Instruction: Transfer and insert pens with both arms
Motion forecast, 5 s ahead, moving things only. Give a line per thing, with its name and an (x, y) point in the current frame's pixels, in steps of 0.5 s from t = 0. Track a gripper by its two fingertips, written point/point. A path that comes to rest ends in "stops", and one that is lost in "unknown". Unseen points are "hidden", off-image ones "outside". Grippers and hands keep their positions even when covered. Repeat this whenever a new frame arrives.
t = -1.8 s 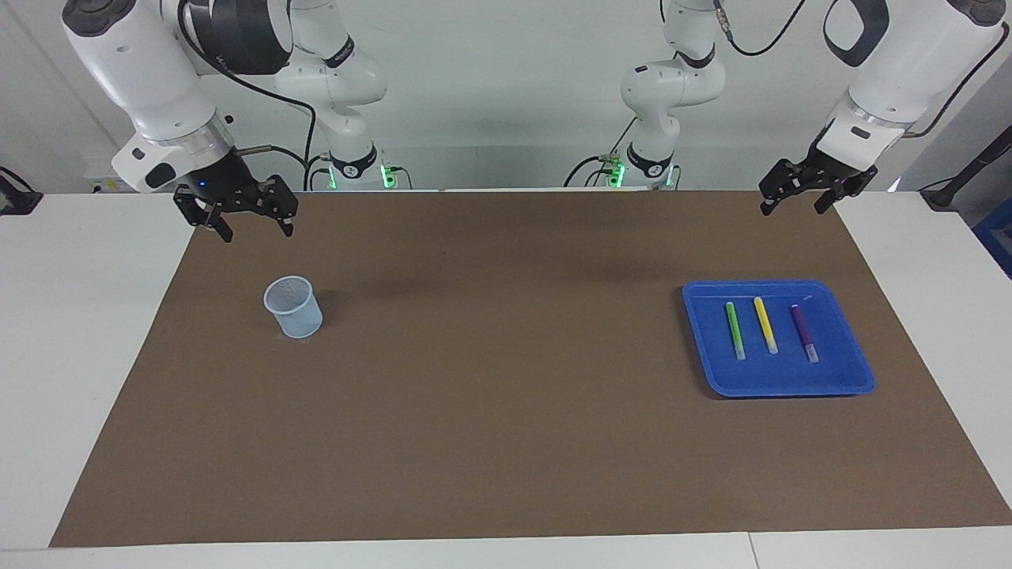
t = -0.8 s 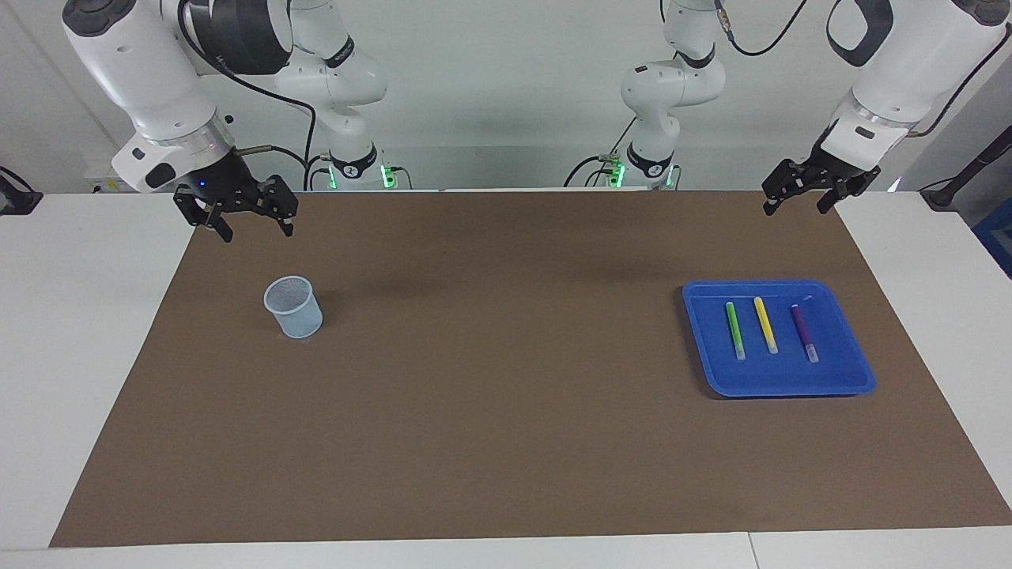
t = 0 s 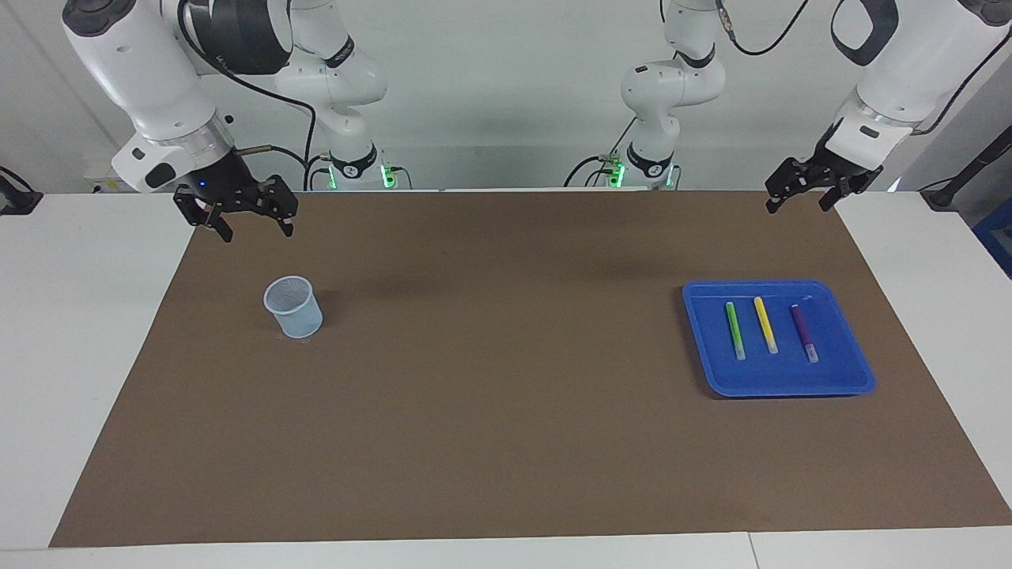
green pen: (735, 330) (735, 330) (735, 330) (735, 330) (735, 330) (735, 330) (734, 331) (733, 331) (738, 321) (734, 294) (707, 270)
robot's left gripper: (775, 207)/(825, 204) (769, 206)/(819, 204) (747, 233)/(793, 233) (732, 278)/(775, 280) (720, 313)/(761, 316) (714, 333)/(751, 336) (729, 340)/(743, 341) (733, 342)/(740, 343) (744, 333)/(752, 333) (738, 303)/(745, 301) (712, 281)/(715, 277)

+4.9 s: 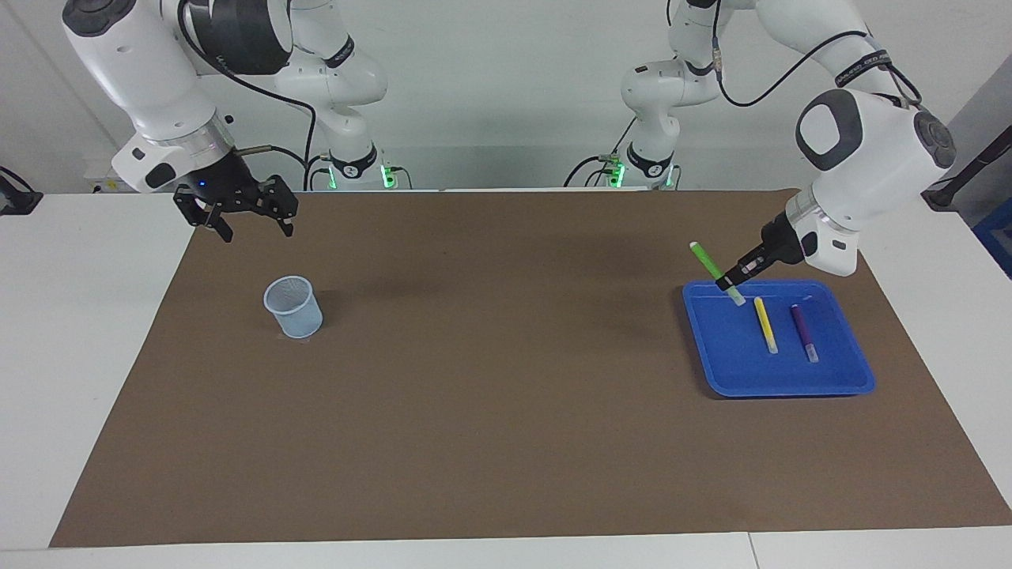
green pen: (718, 273) (680, 262) (655, 248) (625, 231) (604, 215) (592, 208) (588, 207) stops
robot's left gripper: (722, 284)/(726, 281) (691, 274)/(692, 268) (662, 258)/(662, 251) (634, 241)/(633, 233) (611, 226)/(610, 218) (599, 219)/(598, 211) (595, 216)/(595, 208) stops
robot's right gripper: (231, 238)/(287, 232) (232, 238)/(288, 232) (268, 239)/(323, 230) (341, 225)/(388, 212) (440, 200)/(485, 191) (523, 188)/(566, 181) (556, 185)/(600, 173) (548, 201)/(585, 190) (550, 204)/(583, 193) (547, 207)/(581, 197) (567, 201)/(576, 198)

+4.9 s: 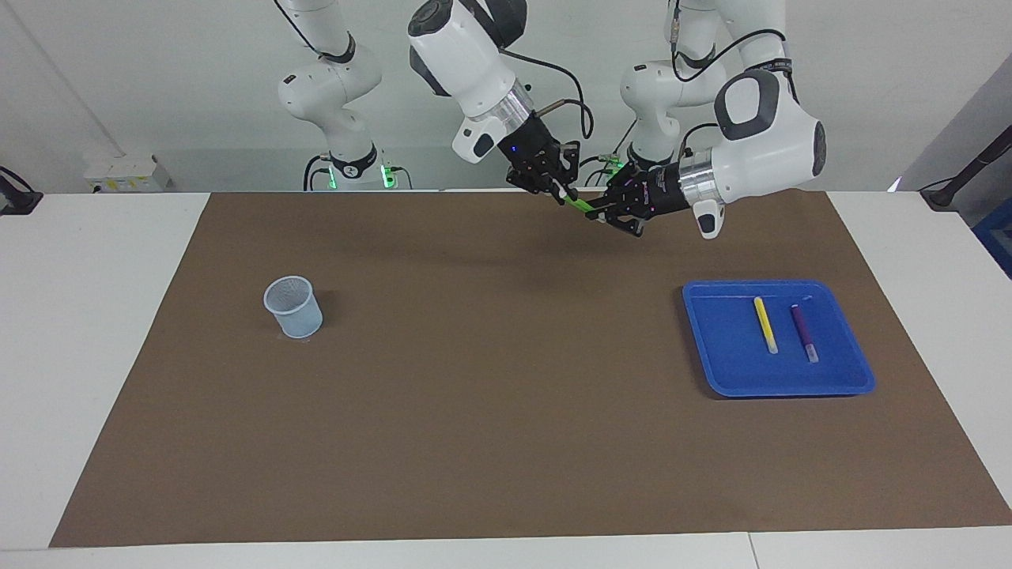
green pen: (584, 205) (573, 211) (535, 230) (414, 244) (319, 259) (292, 272) (288, 298) stops
robot's left gripper: (589, 215)/(589, 207) (585, 216)/(585, 207) (589, 218)/(587, 176) (603, 224)/(607, 186) (649, 231)/(666, 210) (687, 235)/(717, 228) (722, 251)/(760, 253) (740, 285)/(780, 286) (750, 313)/(791, 314) (749, 334)/(785, 335) (760, 338)/(780, 338)
robot's right gripper: (565, 201)/(576, 198) (564, 203)/(573, 200) (532, 223)/(541, 221) (415, 248)/(425, 246) (308, 260)/(318, 257) (284, 274)/(294, 270) (285, 288)/(302, 281) (259, 290)/(307, 271) (283, 286)/(330, 266) (349, 267)/(394, 248) (387, 253)/(431, 241)

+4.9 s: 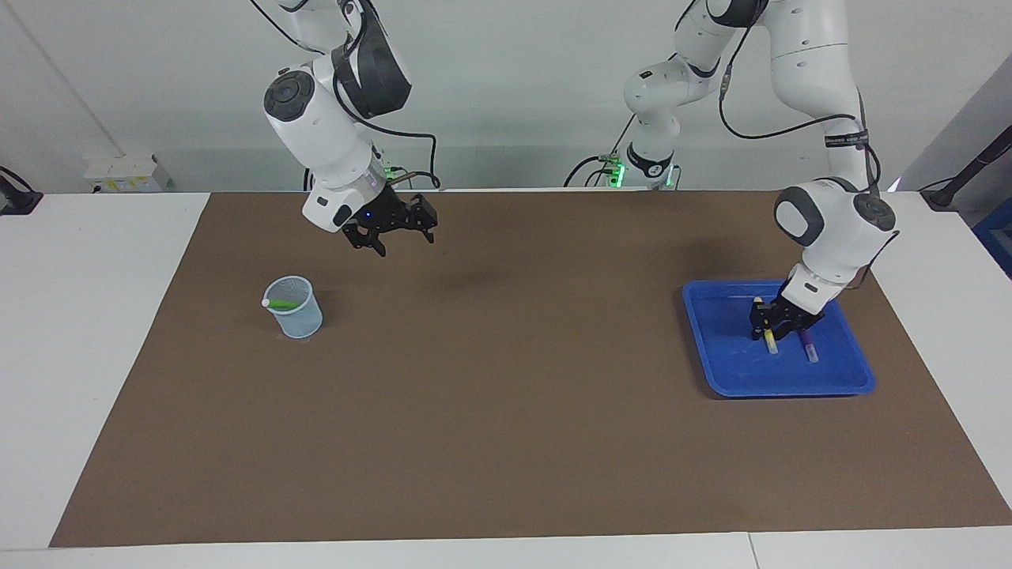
yellow pen: (765, 326) (761, 326) (751, 318) (712, 296) (657, 260) (626, 244) (602, 232) (587, 225) stops
robot's left gripper: (759, 338)/(780, 338) (765, 338)/(772, 338) (755, 333)/(762, 332) (720, 313)/(726, 310) (664, 276)/(667, 271) (635, 255)/(635, 247) (607, 243)/(607, 235) (593, 235)/(592, 227) stops
robot's right gripper: (385, 253)/(429, 240) (409, 252)/(451, 243) (430, 248)/(468, 245) (465, 233)/(503, 231) (505, 220)/(544, 214) (543, 208)/(583, 194) (558, 217)/(597, 202) (565, 230)/(596, 218) (564, 238)/(591, 228) (567, 235)/(594, 225) (579, 233)/(586, 230)

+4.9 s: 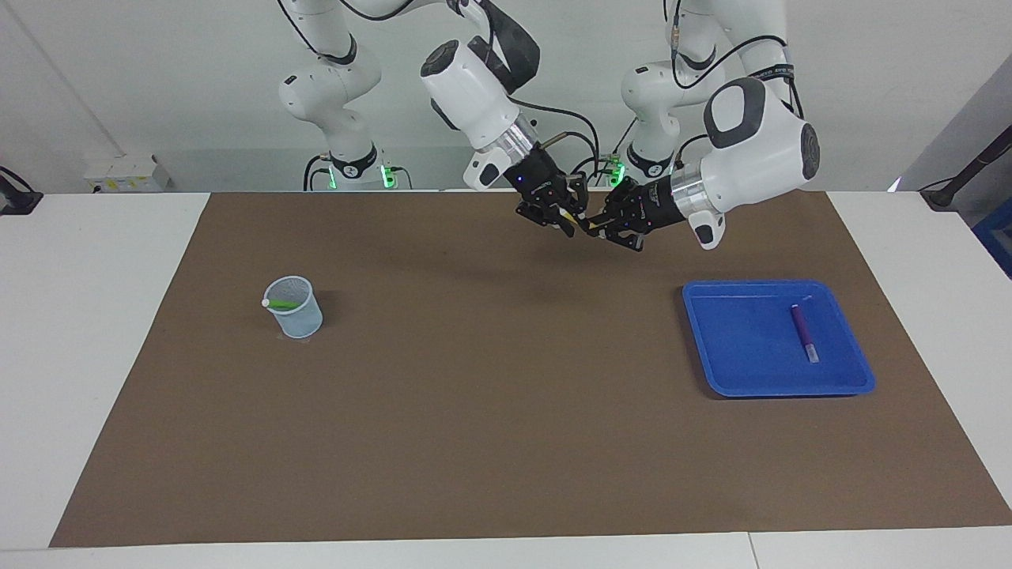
yellow pen: (580, 223) (580, 223) (568, 227) (502, 244) (373, 256) (319, 267) (295, 279) (300, 294) (305, 303) stops
robot's left gripper: (591, 233)/(591, 225) (591, 233)/(590, 224) (601, 244)/(597, 205) (609, 249)/(611, 212) (650, 247)/(655, 218) (675, 227)/(685, 204) (692, 217)/(717, 208) (730, 226)/(764, 226) (767, 242)/(809, 244) (780, 270)/(822, 272) (781, 300)/(823, 302)
robot's right gripper: (575, 234)/(588, 229) (579, 232)/(586, 229) (576, 233)/(583, 230) (502, 261)/(510, 258) (369, 267)/(378, 264) (306, 275)/(314, 270) (298, 285)/(306, 281) (296, 292)/(306, 286) (287, 298)/(328, 274) (351, 289)/(397, 271) (408, 279)/(451, 267)

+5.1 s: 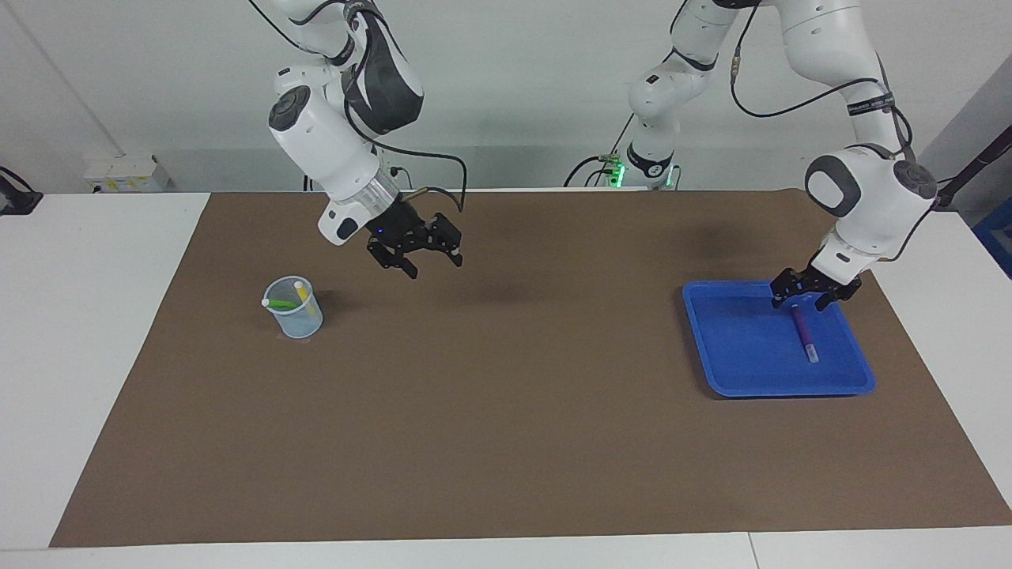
purple pen: (803, 332) (803, 332) (803, 332) (795, 333) (788, 335) (753, 319) (701, 286) (654, 264) (621, 250) (604, 240) (601, 237)
robot's left gripper: (780, 306)/(821, 308) (777, 324)/(817, 326) (780, 331)/(814, 333) (796, 336)/(803, 337) (789, 337)/(796, 336) (750, 321)/(756, 318) (704, 292)/(708, 288) (648, 266)/(649, 259) (618, 255)/(618, 246) (602, 245)/(601, 237) (599, 243)/(598, 235)
robot's right gripper: (419, 275)/(461, 264) (487, 248)/(526, 240) (506, 236)/(545, 230) (501, 239)/(539, 235) (494, 245)/(531, 241) (497, 244)/(535, 239) (515, 231)/(554, 224) (533, 222)/(574, 210) (546, 213)/(587, 199) (557, 228)/(598, 212) (563, 236)/(597, 223)

